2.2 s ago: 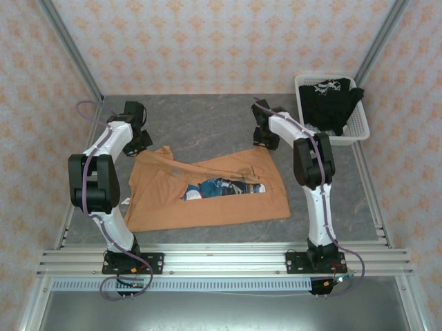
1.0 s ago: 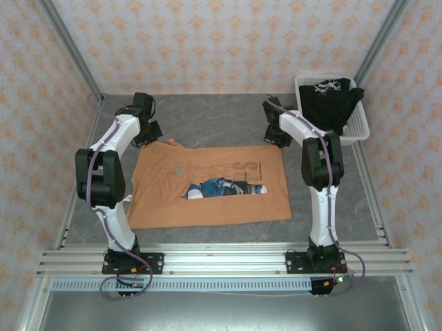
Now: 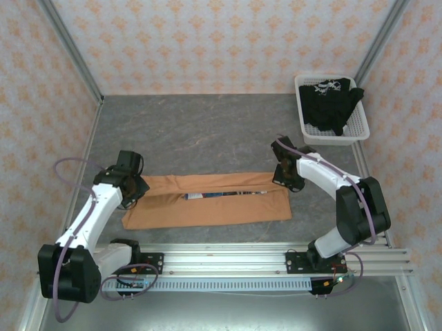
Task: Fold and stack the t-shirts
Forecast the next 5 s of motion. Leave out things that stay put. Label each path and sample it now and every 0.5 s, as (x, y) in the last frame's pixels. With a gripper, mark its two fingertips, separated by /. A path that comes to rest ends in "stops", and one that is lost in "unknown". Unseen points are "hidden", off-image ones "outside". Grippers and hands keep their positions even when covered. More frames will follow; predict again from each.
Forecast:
orange t-shirt: (208, 200) (208, 201) (207, 201) (207, 201) (207, 201) (207, 198) (207, 194) (210, 188) (218, 179) (226, 169) (231, 166)
robot's left gripper: (136, 194)/(136, 194) (135, 202)/(135, 202) (131, 200)/(139, 192) (152, 181)/(162, 174) (133, 186)/(141, 178) (127, 191)/(133, 185) (127, 177)/(138, 169) (139, 179)/(147, 171) (155, 192)/(160, 187) (183, 135)/(188, 131) (208, 119)/(217, 112)
robot's right gripper: (287, 183)/(287, 183) (287, 184)/(288, 184) (289, 186)/(294, 188) (272, 182)/(277, 184) (273, 183)/(277, 185) (274, 184)/(279, 186) (276, 180)/(281, 182) (276, 171)/(281, 173) (280, 178)/(282, 179) (279, 201)/(282, 203) (255, 207)/(258, 212)

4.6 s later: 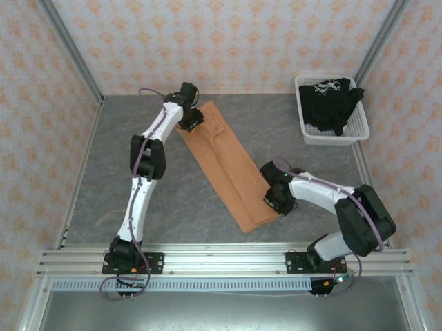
orange t-shirt: (228, 168) (231, 166) (231, 166) (230, 166) (229, 166) (229, 166) (228, 166) (228, 166) (227, 166) (225, 167) (221, 158)
robot's left gripper: (193, 128)/(198, 124) (204, 116)/(215, 109) (201, 177)/(211, 170) (225, 225)/(232, 219) (217, 231)/(226, 225) (207, 231)/(216, 224) (216, 232)/(223, 227) (218, 228)/(219, 228) (217, 228)/(217, 228) (211, 225)/(211, 225) (203, 207)/(203, 207)
robot's right gripper: (274, 207)/(276, 209) (258, 207)/(262, 213) (273, 195)/(282, 201) (265, 211)/(275, 215) (265, 219)/(275, 222) (261, 219)/(270, 222) (260, 219)/(265, 221) (259, 222)/(268, 225) (260, 225)/(265, 226) (255, 223)/(255, 223) (245, 203)/(245, 203)

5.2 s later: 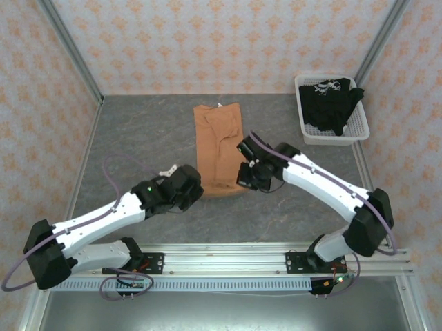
orange t-shirt: (220, 151) (220, 147) (220, 143) (220, 140) (220, 140) (220, 140) (220, 140) (217, 139) (219, 146) (218, 161) (215, 179)
robot's left gripper: (199, 190)/(199, 190) (200, 155)/(200, 155) (205, 144)/(205, 144) (196, 145)/(206, 137) (192, 173)/(202, 160) (195, 184)/(200, 177) (196, 183)/(201, 176) (199, 179)/(203, 172) (201, 170)/(201, 170) (197, 184)/(197, 184) (189, 194)/(189, 194)
robot's right gripper: (245, 185)/(245, 185) (236, 149)/(236, 149) (238, 145)/(238, 145) (235, 135)/(243, 139) (245, 147)/(257, 153) (243, 165)/(254, 172) (241, 170)/(250, 176) (242, 170)/(242, 170) (243, 174)/(243, 174) (243, 191)/(243, 191) (241, 192)/(241, 192)

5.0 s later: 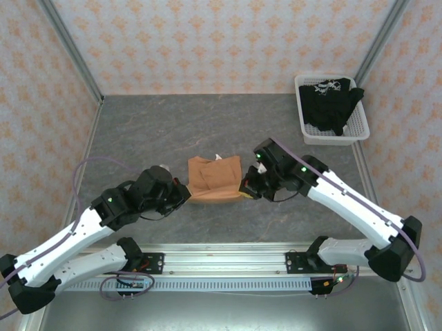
orange t-shirt: (215, 179) (212, 179) (216, 174) (216, 174) (216, 174) (213, 174) (208, 174) (205, 174) (203, 172) (201, 170) (199, 168)
robot's left gripper: (189, 194)/(189, 194) (186, 175)/(186, 175) (194, 153)/(199, 148) (188, 146)/(199, 135) (197, 154)/(207, 147) (197, 147)/(198, 147) (185, 160)/(185, 160) (176, 156)/(177, 154) (160, 150)/(170, 141) (178, 161)/(182, 157) (174, 155)/(183, 147)
robot's right gripper: (241, 192)/(241, 192) (237, 173)/(237, 173) (240, 153)/(247, 158) (244, 146)/(253, 153) (242, 155)/(251, 162) (241, 153)/(241, 153) (230, 145)/(230, 145) (222, 150)/(223, 150) (227, 139)/(236, 144) (215, 151)/(216, 152) (214, 150)/(217, 152)

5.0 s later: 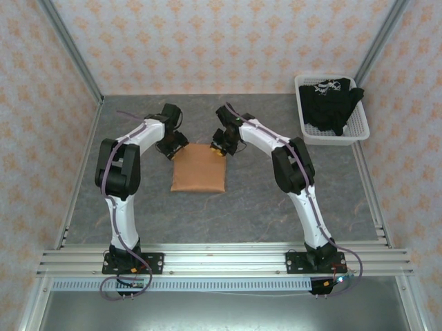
orange t-shirt: (199, 168) (200, 168) (200, 168) (173, 145) (147, 123) (136, 111) stops
robot's left gripper: (174, 155)/(183, 148) (188, 185)/(196, 171) (198, 193)/(201, 179) (193, 177)/(193, 177) (148, 141)/(148, 141) (137, 125)/(138, 122) (129, 122)/(140, 100) (115, 163)/(137, 145) (119, 175)/(144, 168) (121, 163)/(145, 157) (130, 158)/(154, 154)
robot's right gripper: (214, 150)/(217, 152) (225, 134)/(237, 147) (235, 159)/(246, 173) (236, 158)/(247, 172) (238, 159)/(250, 174) (239, 151)/(251, 165) (250, 123)/(264, 137) (284, 130)/(306, 145) (311, 174)/(335, 184) (308, 159)/(331, 168) (301, 151)/(323, 158)

